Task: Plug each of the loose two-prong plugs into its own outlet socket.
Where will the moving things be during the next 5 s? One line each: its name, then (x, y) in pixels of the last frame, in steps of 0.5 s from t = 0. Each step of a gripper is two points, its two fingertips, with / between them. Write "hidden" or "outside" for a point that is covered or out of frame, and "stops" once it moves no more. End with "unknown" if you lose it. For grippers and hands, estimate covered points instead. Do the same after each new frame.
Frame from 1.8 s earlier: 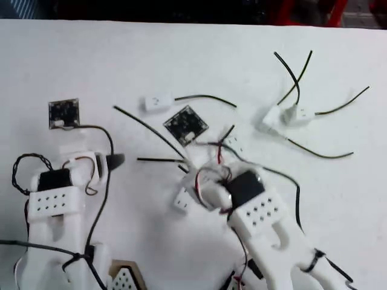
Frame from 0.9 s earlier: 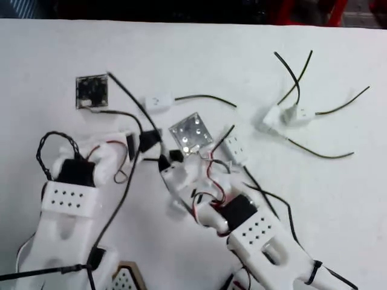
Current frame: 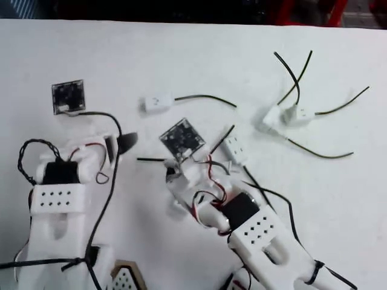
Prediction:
white two-prong plug with black cord: (172, 166) (224, 140) (242, 128) (242, 128) (242, 128) (242, 129) (200, 160) (174, 181) (172, 181) (171, 178) (169, 174)
white outlet socket with black cord: (185, 197) (185, 197) (183, 196) (183, 195) (168, 178) stops
left gripper: (91, 137)/(138, 135) (127, 158)/(167, 177) (164, 174)/(197, 202) (177, 178)/(195, 204) (169, 159)/(184, 181) (136, 130)/(167, 153) (88, 154)/(109, 155) (90, 178)/(106, 181) (92, 190)/(107, 193) (95, 198)/(109, 203) (96, 199)/(110, 204)
right gripper: (168, 169)/(178, 163) (217, 138)/(230, 137) (235, 126)/(249, 127) (235, 126)/(249, 127) (235, 126)/(249, 127) (235, 127)/(249, 127) (193, 161)/(204, 157) (167, 185)/(176, 176) (167, 186)/(176, 176) (167, 183)/(175, 174) (165, 180)/(173, 170)

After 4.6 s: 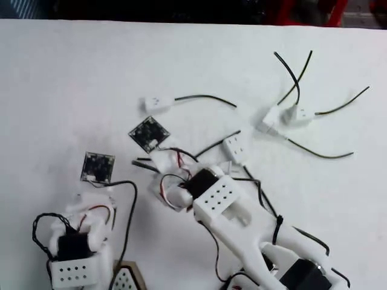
white two-prong plug with black cord: (171, 176) (168, 174) (167, 169) (167, 170) (167, 171) (171, 178) (169, 181) (166, 179) (165, 178) stops

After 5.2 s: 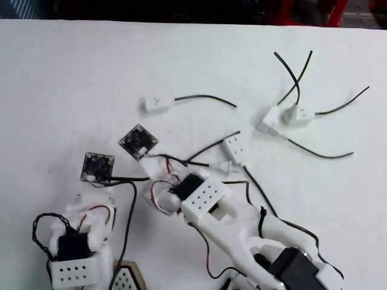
white two-prong plug with black cord: (161, 179) (177, 153) (207, 100) (231, 87) (233, 89) (228, 99) stops
white outlet socket with black cord: (162, 181) (179, 156) (216, 100) (236, 95) (237, 101) stops
right gripper: (159, 185)/(166, 175) (174, 159)/(181, 149) (203, 105)/(212, 97) (225, 92)/(238, 87) (224, 101)/(241, 95) (212, 134)/(233, 127) (208, 175)/(227, 165) (210, 187)/(229, 177) (211, 195)/(228, 183) (211, 198)/(226, 184) (209, 176)/(224, 161)

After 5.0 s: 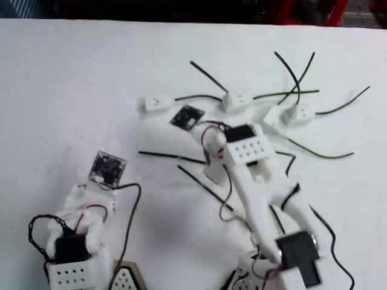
white two-prong plug with black cord: (221, 167) (221, 167) (222, 161) (222, 161) (223, 164) (223, 168) (215, 157) (180, 168) (170, 175) (177, 174) (189, 165)
left gripper: (96, 192)/(111, 199) (96, 192)/(111, 199) (96, 192)/(111, 199) (96, 192)/(111, 199) (96, 192)/(111, 199) (96, 192)/(111, 199) (94, 189)/(110, 196) (92, 164)/(115, 169) (102, 142)/(129, 145) (120, 148)/(148, 154) (118, 146)/(149, 155)
right gripper: (209, 176)/(224, 161) (210, 176)/(225, 159) (218, 167)/(228, 155) (218, 166)/(227, 156) (219, 170)/(228, 159) (218, 174)/(227, 163) (209, 162)/(220, 153) (174, 171)/(185, 164) (162, 177)/(174, 170) (166, 176)/(180, 169) (177, 162)/(191, 158)

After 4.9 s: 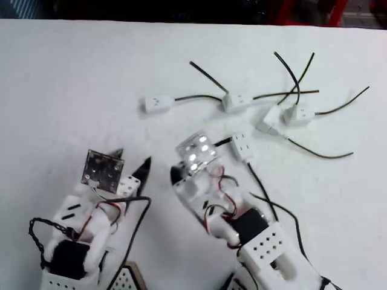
white two-prong plug with black cord: (229, 99) (229, 99) (229, 99) (229, 99) (228, 99) (224, 98) (219, 97) (223, 100) stops
white outlet socket with black cord: (237, 101) (237, 101) (237, 101) (237, 101) (236, 101) (232, 98) (229, 95) (230, 98) stops
white two-prong plug with black cord: (184, 168) (203, 156) (204, 155) (204, 155) (204, 155) (204, 155) (204, 155) (215, 148) (220, 146) stops
white outlet socket with black cord: (158, 103) (158, 103) (159, 103) (160, 103) (160, 104) (157, 109) (154, 113) (149, 132) (148, 166) (145, 180) (140, 179)
left gripper: (123, 149)/(151, 156) (110, 129)/(142, 145) (134, 94)/(140, 125) (143, 94)/(151, 122) (151, 95)/(159, 120) (149, 99)/(156, 123) (148, 104)/(152, 126) (141, 123)/(147, 147) (139, 158)/(146, 182) (138, 175)/(150, 200) (140, 178)/(155, 204)
right gripper: (173, 167)/(187, 162) (191, 148)/(205, 146) (192, 147)/(206, 145) (193, 148)/(206, 146) (193, 149)/(206, 147) (193, 149)/(206, 147) (193, 149)/(206, 147) (204, 139)/(218, 139) (208, 135)/(223, 135) stops

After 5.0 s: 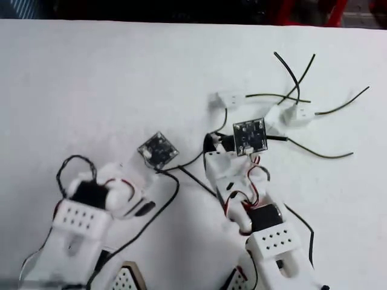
white two-prong plug with black cord: (220, 146) (220, 146) (220, 146) (220, 146) (222, 145) (226, 143) stops
white outlet socket with black cord: (140, 179) (139, 174) (137, 169) (136, 161) (151, 164) (164, 170) (167, 172) (167, 172) (169, 168) (168, 159) (168, 153)
left gripper: (140, 178)/(155, 204) (134, 169)/(145, 194) (129, 159)/(135, 183) (129, 151)/(135, 173) (145, 154)/(152, 175) (158, 157)/(169, 177) (161, 160)/(172, 180) (161, 162)/(171, 182) (164, 159)/(174, 179) (164, 152)/(174, 171) (165, 146)/(178, 164)
right gripper: (208, 135)/(223, 135) (208, 135)/(223, 135) (208, 135)/(223, 135) (208, 135)/(223, 135) (211, 133)/(225, 134) (215, 132)/(230, 134) stops

